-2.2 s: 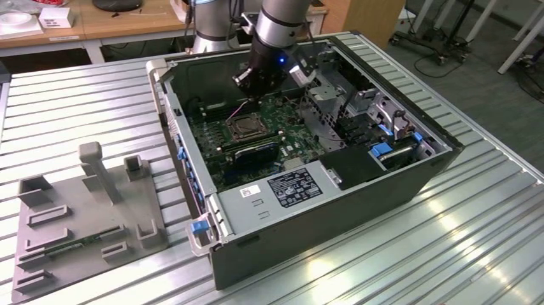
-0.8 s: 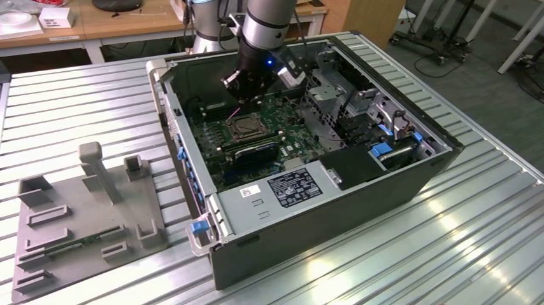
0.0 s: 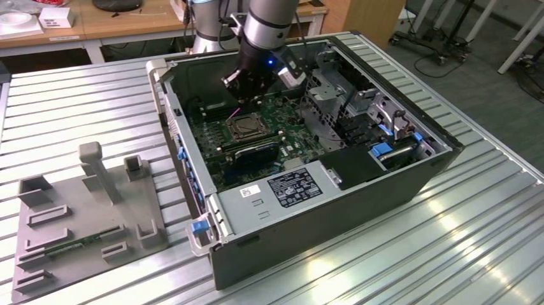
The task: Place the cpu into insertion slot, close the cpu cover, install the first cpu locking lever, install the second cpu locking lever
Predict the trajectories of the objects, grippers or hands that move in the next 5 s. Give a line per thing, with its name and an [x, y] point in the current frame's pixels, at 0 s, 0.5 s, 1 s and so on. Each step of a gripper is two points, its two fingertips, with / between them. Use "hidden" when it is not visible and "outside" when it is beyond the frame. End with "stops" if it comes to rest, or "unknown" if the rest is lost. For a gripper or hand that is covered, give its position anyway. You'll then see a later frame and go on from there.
gripper: [243, 109]/[243, 109] [244, 109]/[244, 109] [245, 108]/[245, 108] [245, 108]/[245, 109] [247, 108]/[247, 108] [252, 107]/[252, 107] [255, 106]/[255, 106] [253, 106]/[253, 106] [251, 103]/[251, 103] stops

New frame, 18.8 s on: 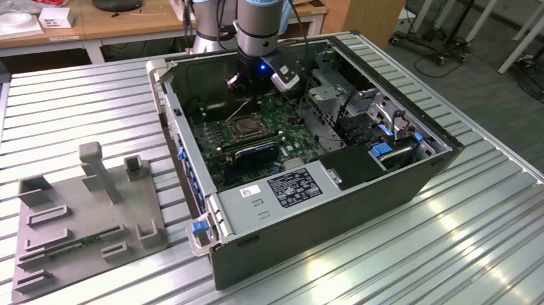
gripper: [253, 105]/[253, 106] [253, 100]/[253, 100] [254, 96]/[253, 96] [251, 97]/[251, 97] [251, 96]/[250, 96] [250, 95]/[250, 95] [246, 96]/[245, 96] [244, 98]/[243, 98] [241, 101]/[241, 101] [239, 103]/[239, 104] [238, 105]/[238, 105]

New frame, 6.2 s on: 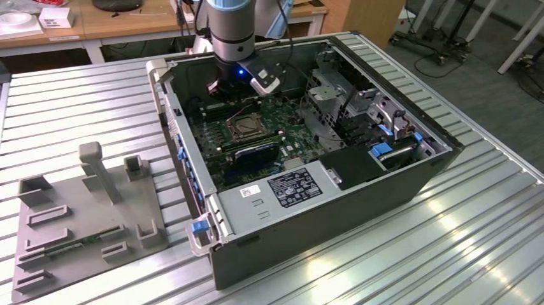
gripper: [239, 109]/[239, 109] [241, 109]/[241, 109] [244, 108]/[243, 108] [248, 108]/[247, 108] stops

